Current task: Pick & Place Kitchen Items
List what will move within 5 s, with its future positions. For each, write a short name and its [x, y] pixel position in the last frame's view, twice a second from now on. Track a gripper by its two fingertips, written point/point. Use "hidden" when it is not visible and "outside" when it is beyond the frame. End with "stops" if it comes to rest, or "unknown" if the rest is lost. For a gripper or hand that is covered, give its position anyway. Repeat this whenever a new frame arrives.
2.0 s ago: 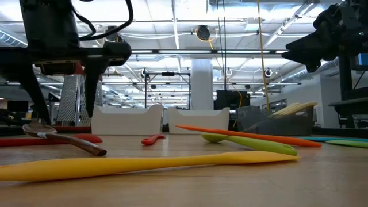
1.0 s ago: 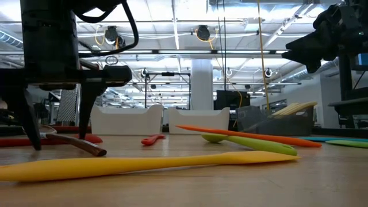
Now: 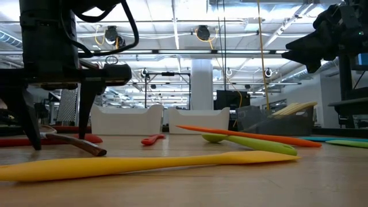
brown wooden spoon: [61, 138] [48, 149] [55, 134] [62, 118] [99, 98] [155, 76] [162, 76] [155, 81] [149, 85] [145, 90] [146, 97]
robot's left gripper: [39, 158]/[81, 151] [41, 160]/[56, 158] [42, 158]/[45, 158] [43, 130]/[46, 129] [142, 84]/[143, 83] [169, 74]/[170, 73] [180, 81]/[180, 80] [171, 90]/[171, 89] [156, 86]/[157, 85] [151, 93]/[151, 93] [153, 96]/[154, 96]

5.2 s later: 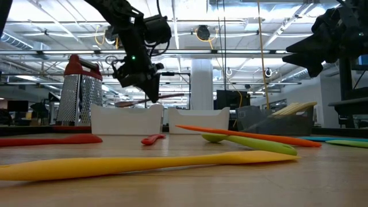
brown wooden spoon: [148, 100] [150, 106] [152, 108] [148, 112] [143, 114] stops
robot's left gripper: [156, 103]/[157, 102] [158, 108]/[159, 107] [160, 110]/[161, 109] [157, 112]/[161, 109] [144, 100]/[151, 96] [134, 85]/[147, 79] [121, 75]/[139, 68] [85, 74]/[103, 66] [2, 73]/[9, 71] outside outside
robot's right gripper: [285, 50]/[282, 59] [285, 50]/[282, 60] [285, 50]/[282, 60] [285, 50]/[282, 60] [286, 49]/[283, 60] [286, 50]/[283, 60] [293, 43]/[287, 55] [294, 40]/[287, 54] [290, 42]/[285, 55] [290, 42]/[285, 55] [287, 45]/[283, 58]

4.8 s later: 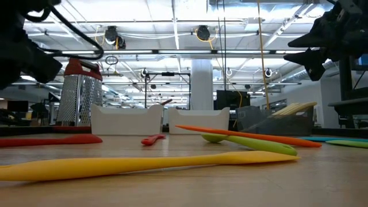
large red silicone spatula: [44, 141] [43, 141] [43, 141] [49, 132] [104, 88] [158, 36] [164, 26] [170, 17] [172, 11] [175, 6] [176, 6]
robot's left gripper: outside outside outside outside [107, 83]/[111, 79] [168, 33]/[170, 29] [176, 26]/[177, 22] [178, 20]/[179, 16] [178, 14]/[179, 10] [178, 7]/[179, 3] [179, 6]/[179, 2]
robot's right gripper: [287, 45]/[283, 57] [286, 46]/[283, 58] [286, 47]/[283, 59] [286, 47]/[283, 59] [286, 45]/[283, 58] [281, 2]/[273, 19] outside/[246, 13] outside/[204, 6] outside/[180, 12] outside/[170, 17] outside/[164, 18]

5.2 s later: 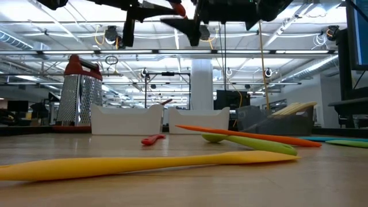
large red silicone spatula: [176, 6] [177, 7] [178, 9] [179, 15] [182, 29] [186, 44] [186, 47] [178, 56] [168, 69] [165, 71] [159, 66]
robot's left gripper: [179, 6]/[180, 2] [179, 7]/[180, 3] [179, 7]/[180, 2] [179, 11]/[181, 2] [175, 28]/[180, 13] [168, 38]/[174, 23] [135, 44]/[139, 30] [113, 40]/[115, 27] [112, 46]/[114, 34] [118, 53]/[121, 43] [125, 60]/[129, 50]
robot's right gripper: outside/[160, 18] outside/[153, 10] outside/[158, 3] [159, 1]/[159, 5] [164, 25]/[164, 29] [177, 52]/[177, 55] [186, 59]/[186, 60] [179, 74]/[179, 74] [173, 82]/[173, 82] [171, 83]/[171, 83] [164, 79]/[165, 79]

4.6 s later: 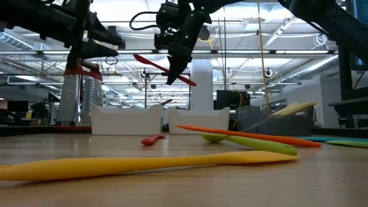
large red silicone spatula: [164, 70] [158, 65] [157, 64] [156, 63] [155, 62] [153, 59] [150, 55] [149, 58] [144, 68] [134, 77] [138, 82]
robot's left gripper: [120, 53]/[124, 43] [127, 59]/[130, 49] [140, 64]/[144, 53] [149, 60]/[152, 50] [150, 60]/[153, 49] [149, 61]/[152, 51] [149, 61]/[153, 51] [152, 56]/[153, 54] [146, 73]/[147, 72] [142, 80]/[143, 79] [144, 85]/[144, 84]
robot's right gripper: [169, 82]/[169, 82] [162, 78]/[163, 78] [155, 74]/[156, 74] [157, 75]/[158, 76] [157, 74]/[158, 75] [153, 68]/[153, 69] [147, 61]/[148, 63] [146, 60]/[147, 62] [164, 71]/[168, 78] [194, 69]/[194, 75] [193, 47]/[193, 52]

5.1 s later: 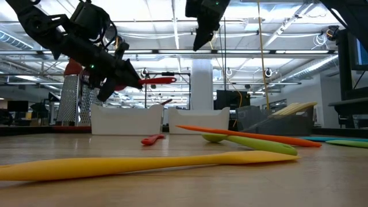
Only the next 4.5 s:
brown wooden spoon: [143, 114] [143, 114] [143, 114] [143, 114] [140, 113] [138, 114] [136, 115] stops
large red silicone spatula: [140, 82] [139, 88] [139, 92] [138, 98] [141, 99] [142, 98] [144, 97] [144, 99] [143, 105] [143, 111]
robot's left gripper: [144, 86]/[144, 85] [143, 93]/[143, 92] [141, 98]/[141, 98] [137, 106]/[137, 106] [144, 108]/[145, 107] [147, 103]/[148, 102] [146, 104]/[147, 103] [146, 103]/[147, 102] [145, 105]/[146, 103] [146, 104]/[148, 98]
robot's right gripper: [195, 45]/[195, 50] [196, 52]/[196, 58] [197, 56]/[197, 61] stops

